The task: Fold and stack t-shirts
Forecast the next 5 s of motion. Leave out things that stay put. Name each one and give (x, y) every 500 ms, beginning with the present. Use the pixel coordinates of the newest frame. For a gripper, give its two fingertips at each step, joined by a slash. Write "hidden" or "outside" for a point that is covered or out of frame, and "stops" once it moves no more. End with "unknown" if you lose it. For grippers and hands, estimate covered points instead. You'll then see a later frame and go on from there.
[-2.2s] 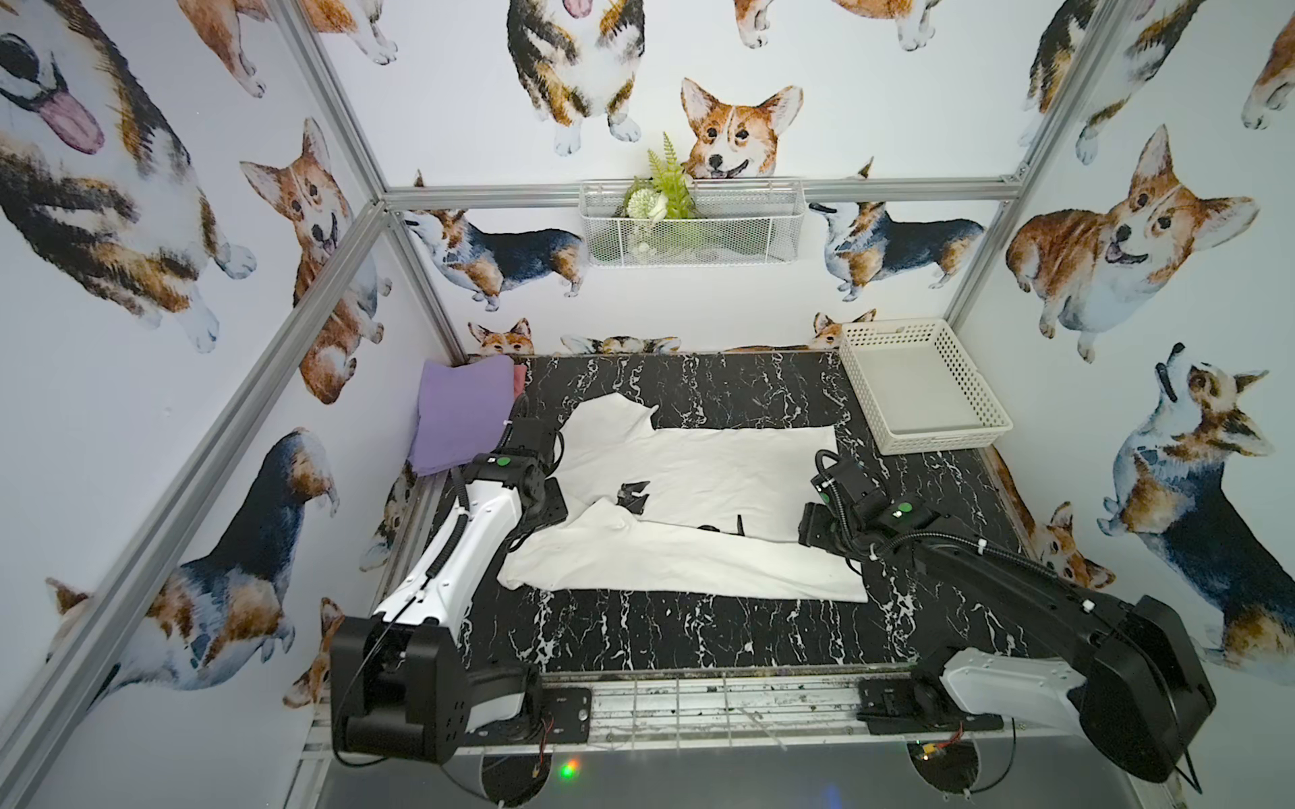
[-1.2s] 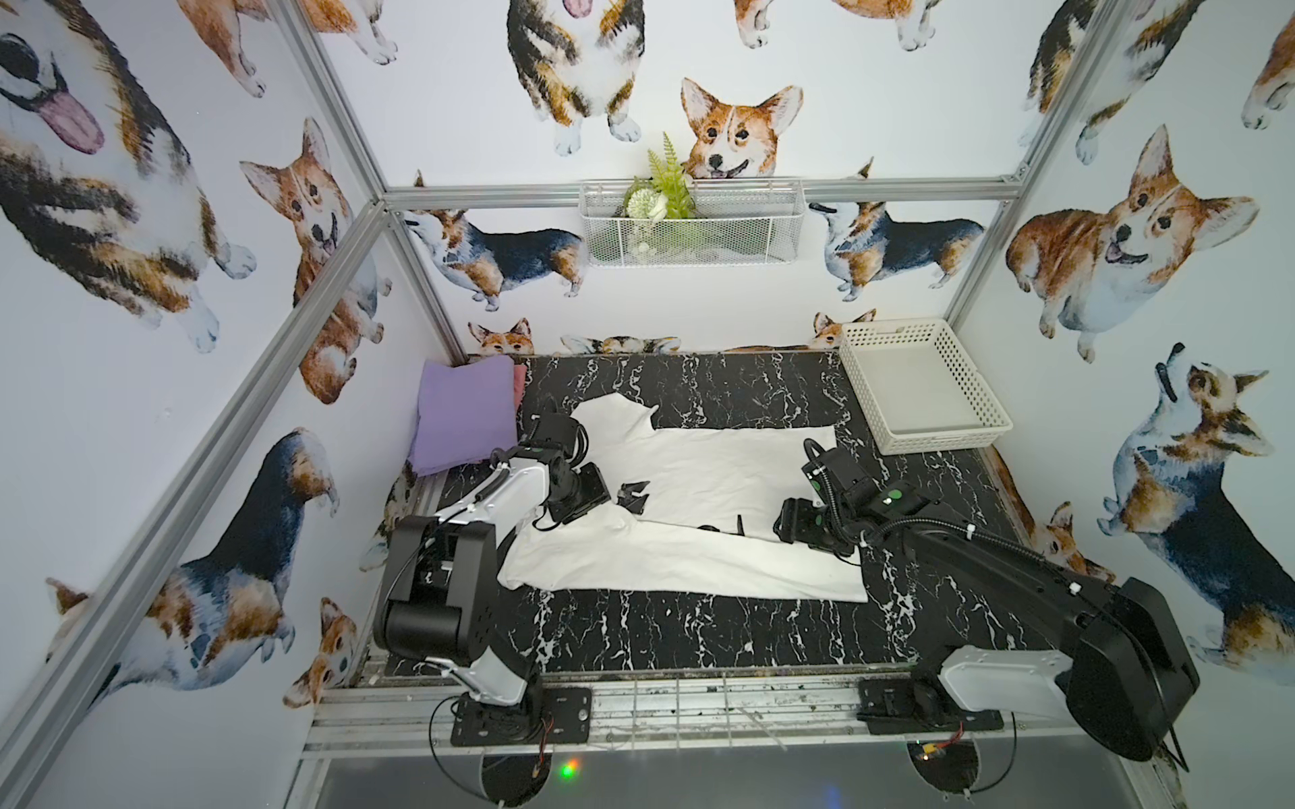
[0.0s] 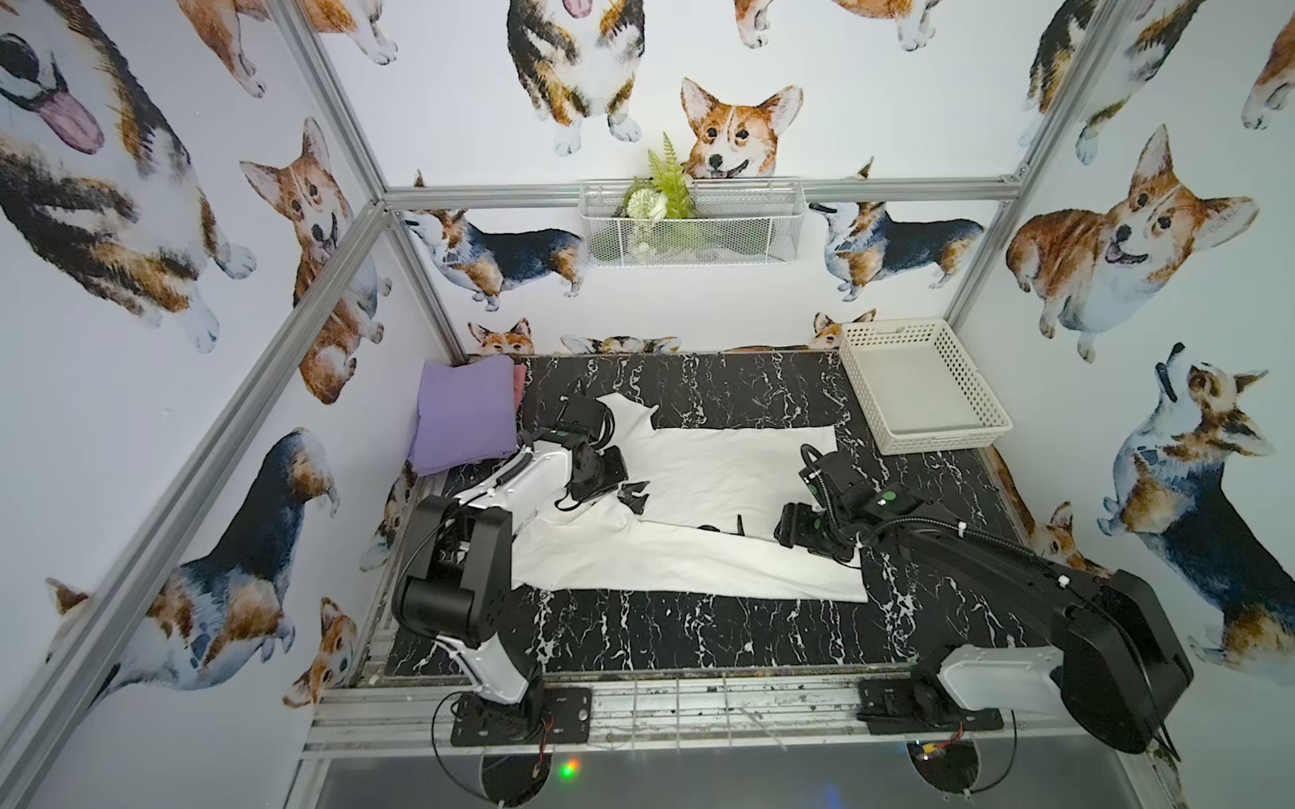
left gripper: (625, 485)/(617, 465) (633, 477)/(627, 457) (622, 507)/(617, 487) (621, 504)/(616, 484) (617, 510)/(612, 489) (610, 521)/(606, 500) (614, 504)/(610, 483) (625, 473)/(619, 453) (612, 501)/(606, 482) (608, 513)/(602, 495) (613, 500)/(607, 483)

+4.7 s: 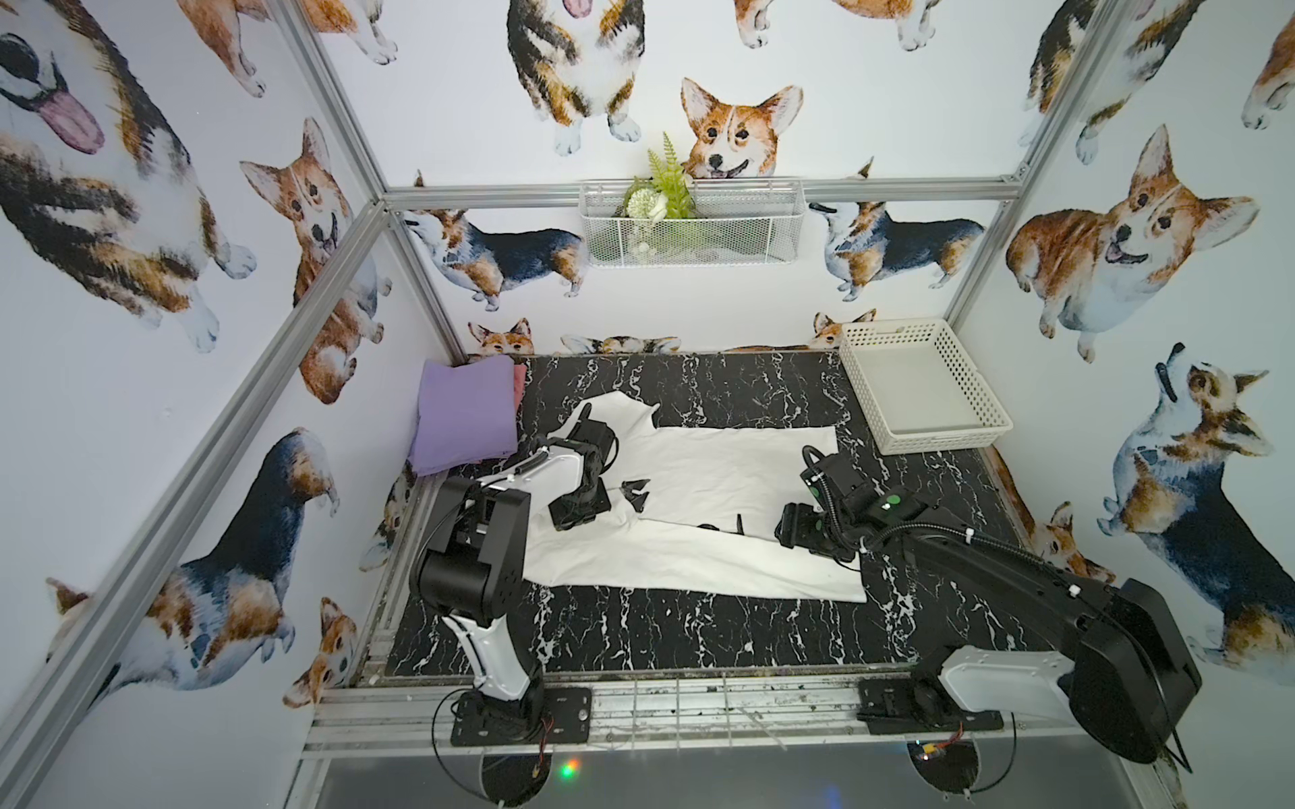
left gripper: (609, 514)/(603, 496) (615, 491)/(609, 475) (586, 427)/(577, 411) (571, 410)/(561, 395) (596, 402)/(586, 388) (596, 403)/(589, 390) (591, 395)/(587, 389) (584, 392)/(582, 388) (580, 394)/(578, 390) (579, 414)/(577, 410) (572, 464)/(570, 460)
right gripper: (777, 542)/(783, 520) (777, 542)/(783, 520) (796, 481)/(803, 461) (794, 458)/(804, 438) (795, 460)/(803, 440) (798, 457)/(805, 437) (809, 437)/(812, 418) (818, 430)/(820, 421) (826, 431)/(828, 425) (834, 454)/(836, 447) (837, 485)/(839, 479)

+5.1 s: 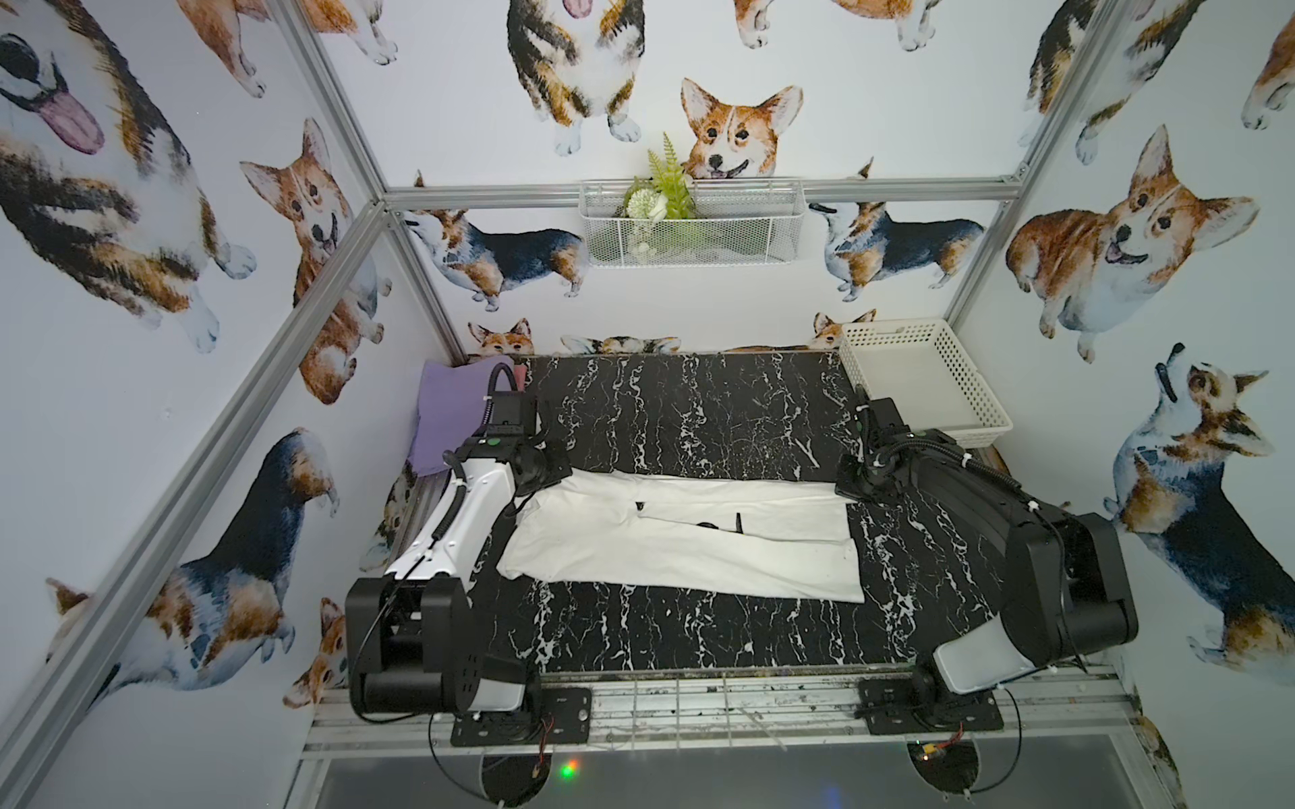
right gripper: (838, 491)/(840, 485) (832, 500)/(836, 479) (751, 497)/(745, 482) (670, 495)/(655, 484) (631, 496)/(616, 489) (629, 516)/(618, 512) (630, 534)/(615, 530) (611, 519)/(598, 517) (601, 540)/(585, 536) (591, 530)/(577, 526) (587, 510)/(573, 506)

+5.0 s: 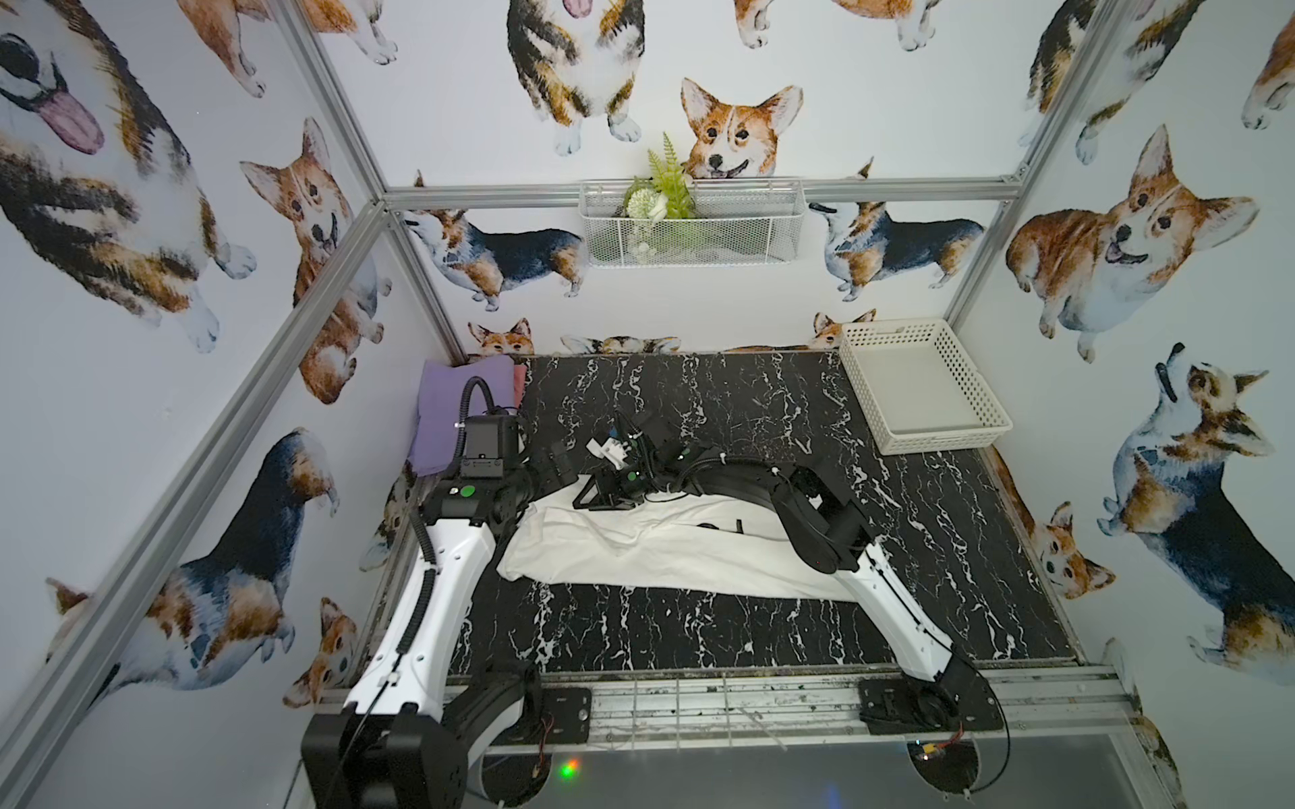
white t-shirt: (684, 536) (684, 536) (684, 536) (684, 536) (684, 536) (690, 531) (718, 508) (750, 499) (766, 498) (772, 501) (737, 520)
left gripper: (579, 481)/(567, 459) (579, 481)/(567, 459) (579, 485)/(567, 462) (580, 498)/(571, 476) (589, 528)/(581, 508) (591, 521)/(587, 515) (621, 457)/(617, 451) (656, 433)/(651, 420) (676, 428)/(670, 407) (685, 432)/(679, 404) (651, 470)/(645, 443)
right gripper: (587, 510)/(573, 506) (582, 528)/(568, 524) (583, 545)/(569, 541) (617, 541)/(603, 533) (739, 504)/(726, 485) (759, 515)/(745, 492) (771, 522)/(757, 498) (762, 532)/(750, 508) (754, 542)/(746, 518) (738, 554)/(734, 529) (695, 571)/(692, 546)

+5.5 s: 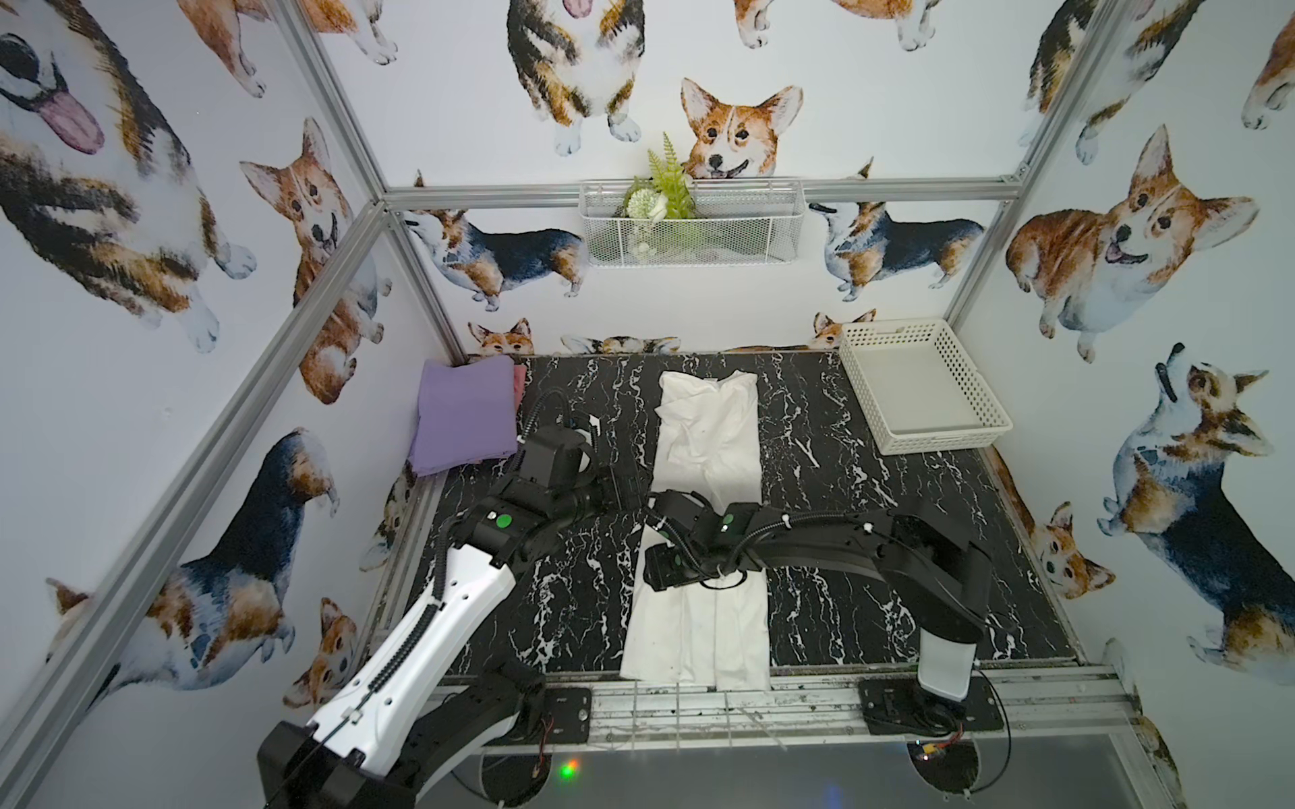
white t-shirt: (702, 538) (702, 538) (702, 538) (702, 538) (702, 538) (702, 533) (704, 507) (705, 481) (706, 462) stops
left gripper: (617, 508)/(611, 481) (632, 602)/(633, 576) (645, 653)/(647, 625) (653, 663)/(655, 638) (651, 669)/(652, 651) (657, 653)/(657, 647) (665, 590)/(665, 584) (673, 527)/(673, 521) (677, 478)/(677, 471) (681, 476)/(680, 462) (674, 492)/(670, 468)
right gripper: (652, 589)/(650, 562) (749, 619)/(742, 591) (751, 657)/(748, 631) (745, 670)/(743, 645) (734, 671)/(732, 655) (739, 657)/(739, 651) (740, 593)/(740, 587) (742, 530)/(742, 524) (740, 484)/(740, 477) (732, 485)/(731, 469) (706, 511)/(702, 487)

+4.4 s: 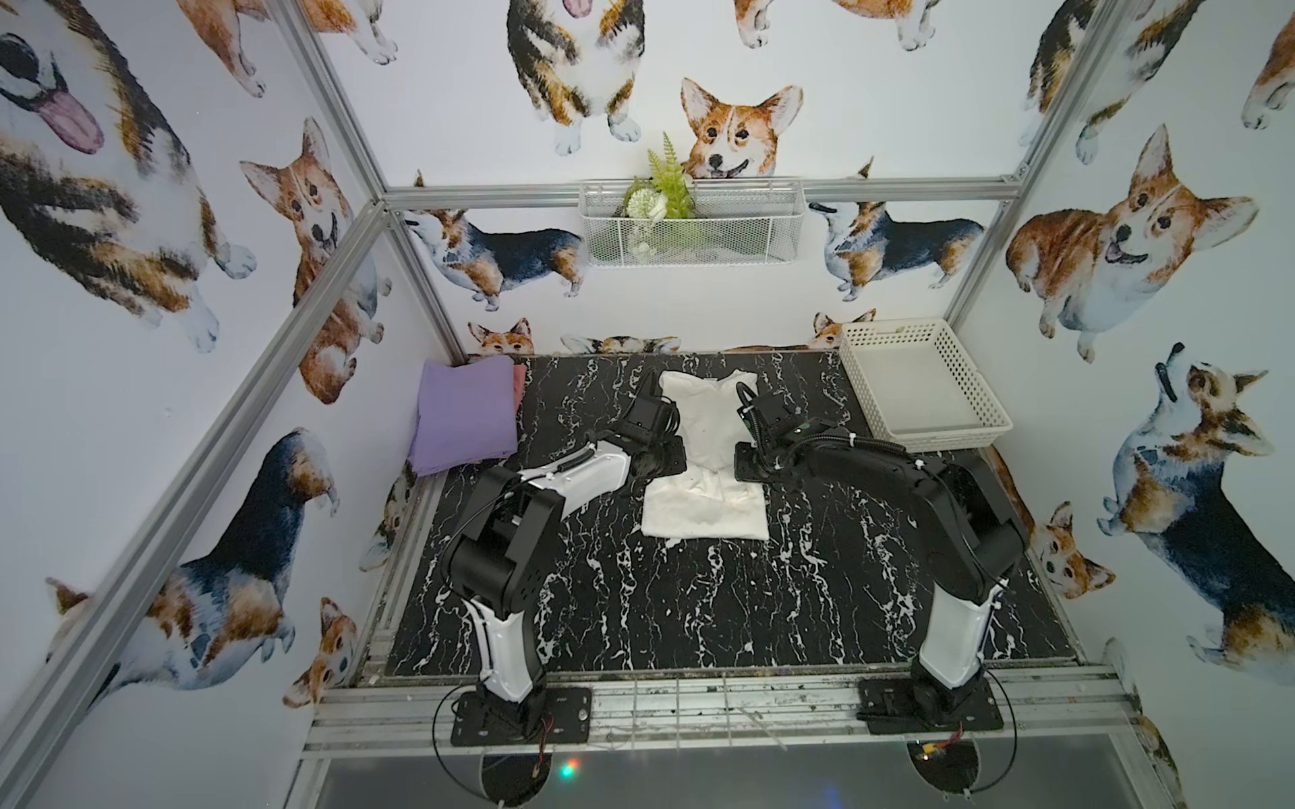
left gripper: (682, 473)/(682, 461) (676, 487)/(672, 463) (666, 512)/(662, 487) (667, 513)/(663, 489) (669, 513)/(665, 488) (671, 508)/(667, 484) (672, 506)/(668, 481) (665, 519)/(660, 495) (662, 527)/(658, 503) stops
right gripper: (736, 479)/(736, 465) (712, 510)/(708, 485) (682, 518)/(678, 496) (682, 492)/(679, 472) (689, 455)/(686, 434) (689, 472)/(685, 450) (684, 465)/(681, 445) (711, 450)/(709, 429) (732, 471)/(730, 448) (732, 463)/(732, 443) (747, 463)/(747, 441)

